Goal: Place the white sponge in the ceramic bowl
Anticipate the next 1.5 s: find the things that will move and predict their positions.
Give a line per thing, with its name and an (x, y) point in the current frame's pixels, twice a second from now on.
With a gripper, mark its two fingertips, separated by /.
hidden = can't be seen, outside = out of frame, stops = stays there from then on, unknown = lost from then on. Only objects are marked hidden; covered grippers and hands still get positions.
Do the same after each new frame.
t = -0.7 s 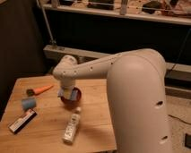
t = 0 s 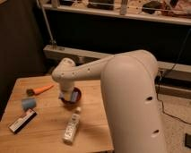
robot gripper: (67, 101)/(69, 93) (66, 106)/(69, 90) (60, 101)/(64, 87) (67, 93)/(70, 89)

